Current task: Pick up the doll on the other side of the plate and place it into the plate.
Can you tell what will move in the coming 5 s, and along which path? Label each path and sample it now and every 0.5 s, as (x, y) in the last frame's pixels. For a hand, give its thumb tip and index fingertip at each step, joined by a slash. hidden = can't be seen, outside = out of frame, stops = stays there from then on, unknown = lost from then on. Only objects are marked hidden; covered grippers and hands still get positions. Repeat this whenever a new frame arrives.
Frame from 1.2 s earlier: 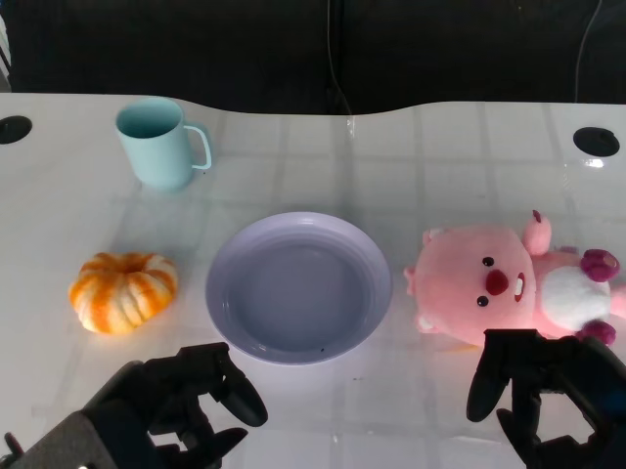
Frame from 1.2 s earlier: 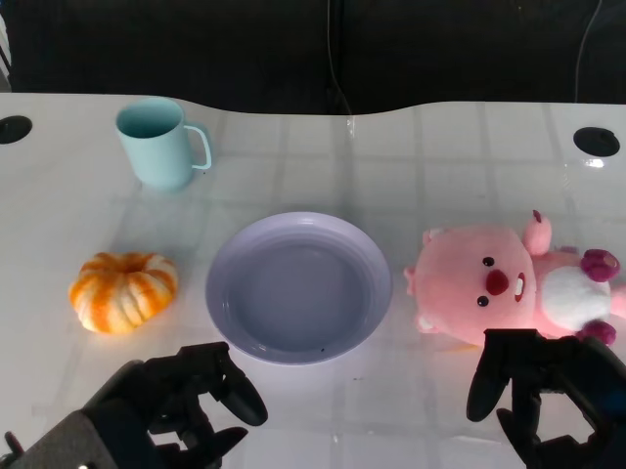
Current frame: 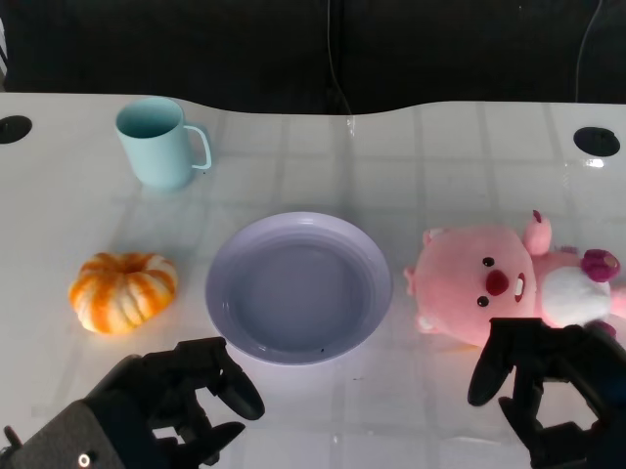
pink plush doll: (516, 289) (516, 289) (516, 289) (516, 280) (515, 268) (515, 257) (512, 267) (492, 261) (427, 250) (329, 256) (286, 272)
left robot hand: (244, 425)/(259, 416) (245, 427)/(261, 418) (247, 428)/(263, 419) (248, 434)/(264, 424) (249, 441)/(264, 431) (249, 449)/(265, 438) (255, 448)/(271, 440) (254, 445)/(269, 436) (257, 446)/(273, 437) (266, 456)/(283, 447) (272, 463)/(289, 454)
right robot hand: (500, 399)/(474, 403) (531, 356)/(514, 284) (556, 345)/(542, 225) (557, 331)/(544, 225) (553, 312)/(541, 231) (550, 292)/(539, 237) (549, 306)/(538, 247) (535, 297)/(519, 235) (477, 277)/(455, 216) (384, 270)/(354, 215) (334, 284)/(303, 220)

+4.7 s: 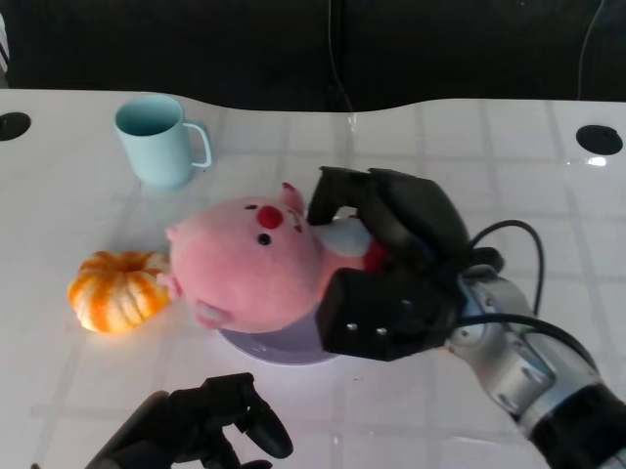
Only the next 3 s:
pink plush doll: (287, 265) (285, 276) (285, 284) stops
left robot hand: (271, 464)/(288, 454) (273, 462)/(290, 453) (275, 460)/(292, 451) (276, 456)/(293, 447) (274, 451)/(291, 442) (261, 442)/(278, 433) (253, 440)/(270, 431)
right robot hand: (342, 274)/(311, 222) (328, 291)/(297, 219) (346, 318)/(313, 242) (411, 359)/(376, 305) (470, 396)/(433, 367) (494, 409)/(461, 408) (492, 417)/(461, 419)

